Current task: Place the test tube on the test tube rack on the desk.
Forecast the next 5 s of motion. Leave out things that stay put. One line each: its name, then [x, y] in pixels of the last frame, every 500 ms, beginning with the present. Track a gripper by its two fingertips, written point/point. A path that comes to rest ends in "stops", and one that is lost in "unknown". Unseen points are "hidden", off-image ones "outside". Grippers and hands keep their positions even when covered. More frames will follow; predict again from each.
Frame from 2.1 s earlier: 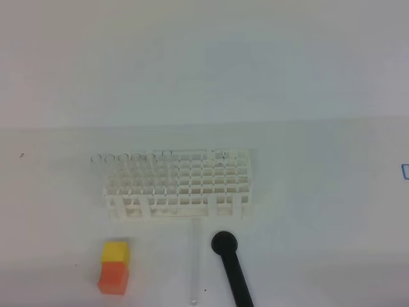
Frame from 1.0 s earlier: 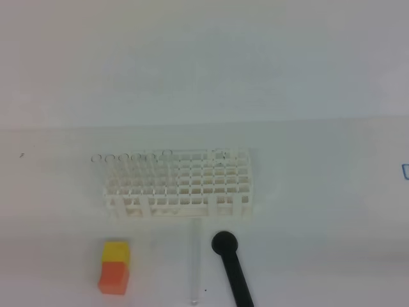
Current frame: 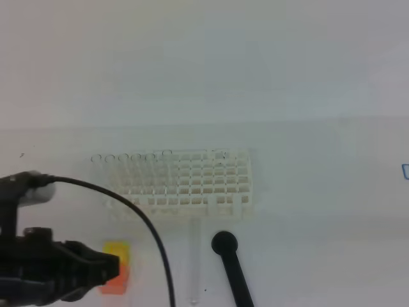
clear glass test tube: [195, 261] [195, 261] [195, 261] [195, 261] [195, 261] hidden hidden hidden [109, 105] [66, 115] [61, 175]
left gripper: [118, 267]/[115, 261] [198, 280]/[187, 273] [224, 281]/[207, 274] [214, 281]/[193, 275] [203, 281]/[179, 276] [191, 293]/[175, 289] [180, 291]/[169, 288] [171, 270]/[161, 267] [133, 198]/[127, 188] [109, 195]/[93, 186] [116, 241]/[96, 228]
right gripper: outside outside outside outside outside outside outside outside outside [404, 237]/[408, 195] [334, 236]/[352, 193]

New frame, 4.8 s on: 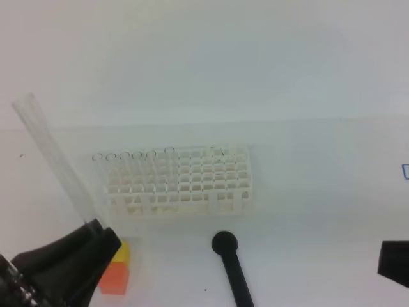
clear glass test tube: [62, 168] [59, 185] [77, 198] [82, 200] [82, 200] [82, 198] [92, 181] [102, 165] [112, 151] [119, 144] [142, 129]
left gripper: [115, 236]/[95, 224] [117, 248]/[96, 234] [127, 259]/[107, 243] [128, 261]/[108, 245] [128, 261]/[109, 246] [124, 261]/[105, 246] [102, 260]/[85, 247] [80, 260]/[64, 247] [49, 270]/[35, 260] [19, 295]/[6, 287] [20, 297]/[7, 290]
right gripper: [380, 258]/[408, 214] [264, 204]/[267, 160] [78, 192]/[98, 150] [47, 172]/[71, 133] [35, 173]/[58, 135] [32, 169]/[49, 141] [45, 150]/[61, 126] [57, 132]/[73, 110] [69, 115]/[84, 96] [75, 108]/[91, 88] [103, 91]/[119, 73]

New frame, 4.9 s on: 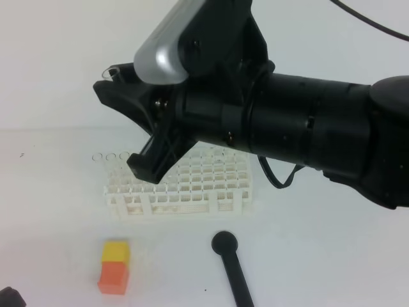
clear glass test tube: [137, 130] [160, 124] [178, 93] [191, 117] [188, 129] [182, 137] [175, 146] [174, 149] [174, 150] [173, 154] [172, 161]
right gripper: [98, 92]/[114, 74] [123, 87]/[140, 72] [150, 53]/[166, 49] [173, 80]/[188, 75] [173, 93]/[188, 88] [167, 103]/[181, 98] [161, 113]/[175, 108] [161, 116]/[175, 111] [161, 117]/[176, 113] [162, 124]/[176, 120] [162, 135]/[176, 131]

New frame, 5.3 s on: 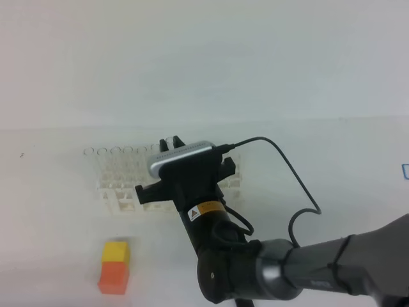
right gripper: [162, 142]/[176, 138] [161, 146]/[175, 142] [160, 143]/[174, 139] [158, 134]/[175, 129] [159, 107]/[179, 100] outside [195, 22]/[208, 8] outside outside outside outside

